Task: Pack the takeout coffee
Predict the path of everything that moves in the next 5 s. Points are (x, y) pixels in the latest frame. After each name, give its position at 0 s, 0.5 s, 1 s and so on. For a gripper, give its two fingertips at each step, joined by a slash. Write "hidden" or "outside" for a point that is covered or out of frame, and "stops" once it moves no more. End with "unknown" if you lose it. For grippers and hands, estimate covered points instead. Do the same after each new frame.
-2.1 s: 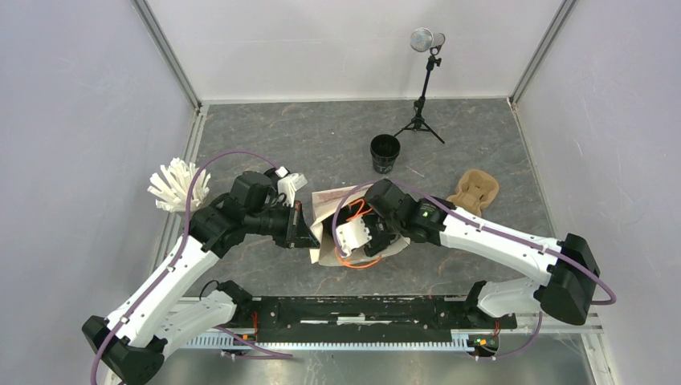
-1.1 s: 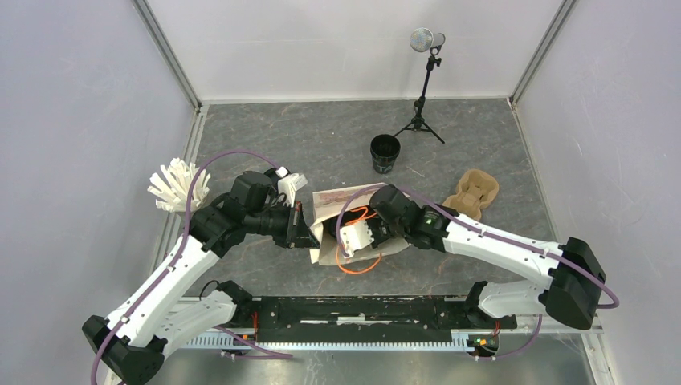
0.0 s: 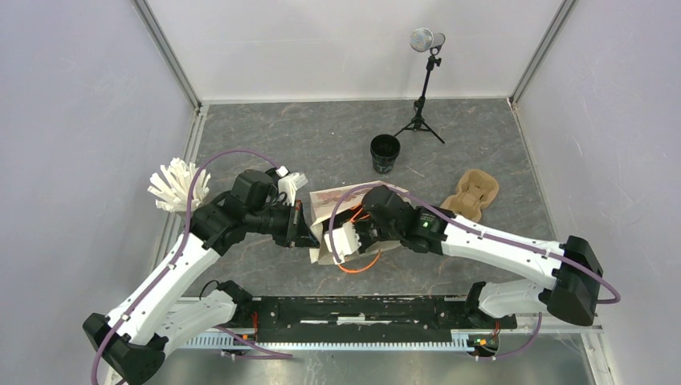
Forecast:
robot's right gripper: (350, 226)/(348, 220) (336, 226)/(335, 221) (330, 225)/(329, 221) (331, 224)/(330, 221) (345, 222)/(345, 222) (340, 220)/(340, 220) (334, 217)/(334, 217) (336, 215)/(336, 215) (343, 218)/(343, 218) (351, 217)/(351, 217) (353, 211)/(353, 207)

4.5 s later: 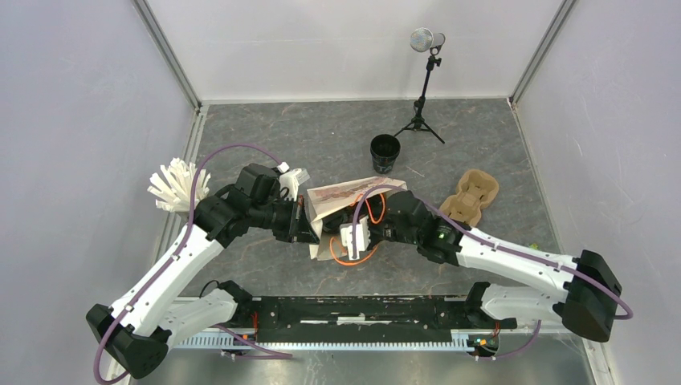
paper bag with orange handles: (356, 219) (358, 211) (358, 203) (353, 199) (348, 196) (346, 190) stops
black lidded coffee cup: (334, 222) (335, 219) (334, 217) (332, 218) (329, 215) (326, 209) hidden hidden hidden hidden hidden
black lidded coffee cup: (369, 213) (367, 207) (366, 202) (364, 201) (363, 199) (360, 195) hidden hidden hidden hidden hidden
robot's left gripper: (318, 241)/(318, 241) (321, 232)/(321, 232) (323, 227)/(323, 227) (319, 223)/(319, 223) (315, 216)/(315, 216) (308, 203)/(313, 202) (280, 174)/(312, 170) (221, 170)/(258, 167) (190, 175)/(201, 170) (183, 187)/(190, 183) (199, 213)/(206, 210)
robot's right gripper: (351, 216)/(351, 216) (353, 211)/(353, 205) (351, 206)/(352, 193) (349, 201)/(354, 181) (356, 190)/(368, 162) (359, 190)/(375, 162) (377, 192)/(403, 161) (379, 192)/(408, 166) (379, 197)/(406, 168) (385, 195)/(413, 166) (385, 198)/(413, 169)

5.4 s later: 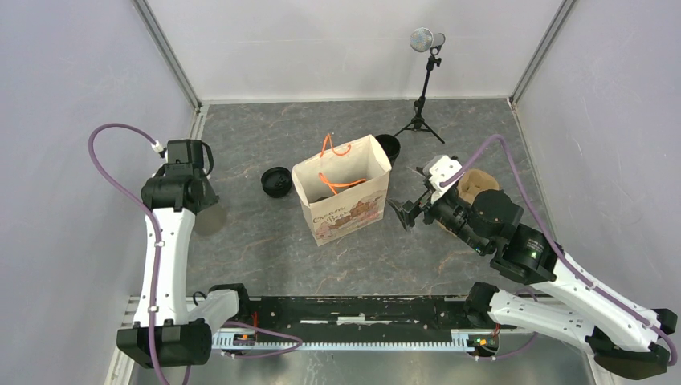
white wrapped straw: hidden hidden hidden hidden (189, 187) (189, 184) (189, 168) (241, 146) (297, 141) (321, 147) (337, 160)
robot's left gripper: (196, 206)/(205, 202) (194, 202)/(202, 199) (198, 200)/(199, 199) (191, 198)/(191, 198) (185, 197)/(185, 197) (189, 198)/(189, 198) (170, 169)/(170, 169) (212, 156)/(212, 156) (257, 149)/(257, 149) (274, 155)/(274, 155) (301, 164)/(301, 164)
robot's right gripper: (387, 196)/(415, 168) (394, 196)/(424, 168) (395, 195)/(424, 168) (393, 194)/(423, 166) (386, 192)/(415, 164) (392, 190)/(423, 163) (395, 187)/(426, 160) (387, 180)/(419, 154) (390, 177)/(423, 152) (396, 176)/(430, 151) (396, 176)/(430, 151)

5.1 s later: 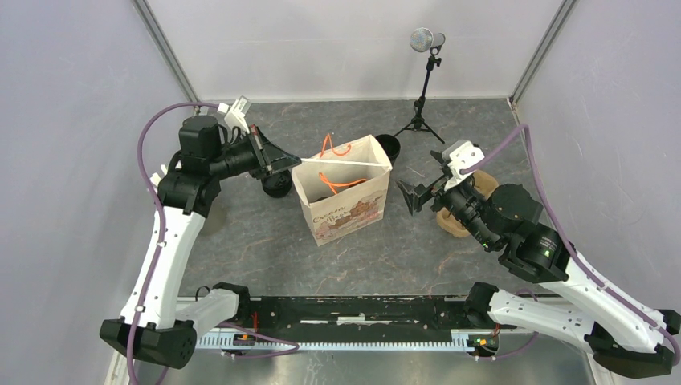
white wrapped straw: (340, 163) (337, 160) (333, 161) (331, 170) (323, 185) stops
robot's left gripper: (300, 160)/(300, 160) (298, 156)/(298, 156) (296, 156)/(296, 156) (293, 156)/(300, 154) (230, 157)/(261, 145) (168, 202)/(202, 183) (185, 211)/(195, 201) (184, 206)/(192, 197) (182, 205)/(188, 199) (185, 201)/(190, 197) (190, 200)/(190, 200)
robot's right gripper: (396, 177)/(430, 151) (395, 177)/(429, 152) (395, 177)/(429, 152) (394, 177)/(428, 152) (391, 179)/(423, 155) (398, 187)/(430, 163) (414, 190)/(448, 166) (414, 189)/(447, 165) (413, 191)/(447, 167) (411, 190)/(445, 166) (408, 191)/(441, 166)

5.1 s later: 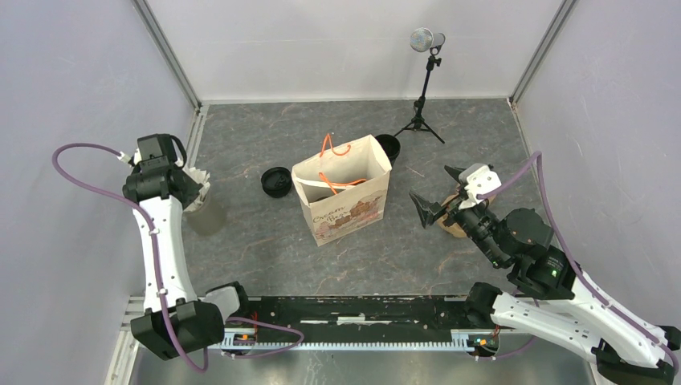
white wrapped straw: (186, 195) (186, 195) (186, 195) (186, 195) (186, 192) (189, 182) (204, 163) (263, 146) (277, 166) (289, 174) (311, 165)
robot's left gripper: (190, 199)/(190, 199) (179, 191)/(180, 189) (187, 203)/(195, 194) (189, 203)/(196, 195) (193, 200)/(193, 200) (174, 179)/(174, 179) (193, 166)/(193, 166) (235, 145)/(235, 145) (247, 168)/(247, 168) (252, 171)/(252, 171) (283, 154)/(283, 154)
robot's right gripper: (408, 190)/(441, 166) (404, 189)/(437, 164) (402, 188)/(434, 163) (405, 187)/(438, 162) (401, 186)/(434, 161) (401, 180)/(434, 154) (393, 172)/(427, 145) (385, 171)/(418, 142) (383, 170)/(415, 141) (384, 169)/(417, 140) (390, 167)/(424, 139)

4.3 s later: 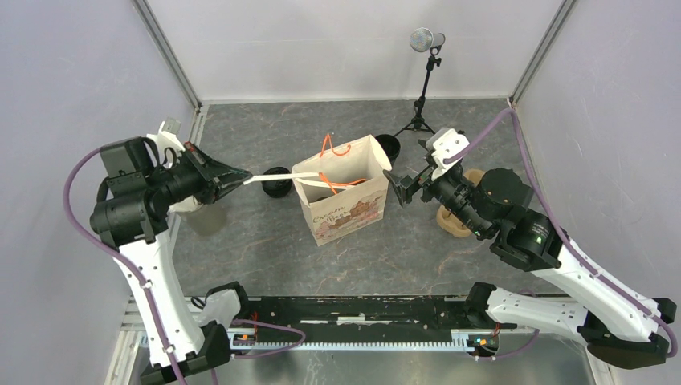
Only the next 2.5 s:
white wrapped straw: (282, 177) (304, 168) (325, 160) (323, 186) stops
robot's left gripper: (250, 173)/(250, 173) (267, 160)/(267, 160) (302, 150)/(302, 150) (291, 157)/(304, 142) (257, 143)/(281, 137) (242, 183)/(266, 187)
robot's right gripper: (384, 169)/(417, 140) (386, 168)/(419, 140) (392, 166)/(427, 138) (384, 169)/(418, 143) (383, 174)/(416, 156) (392, 174)/(427, 162)

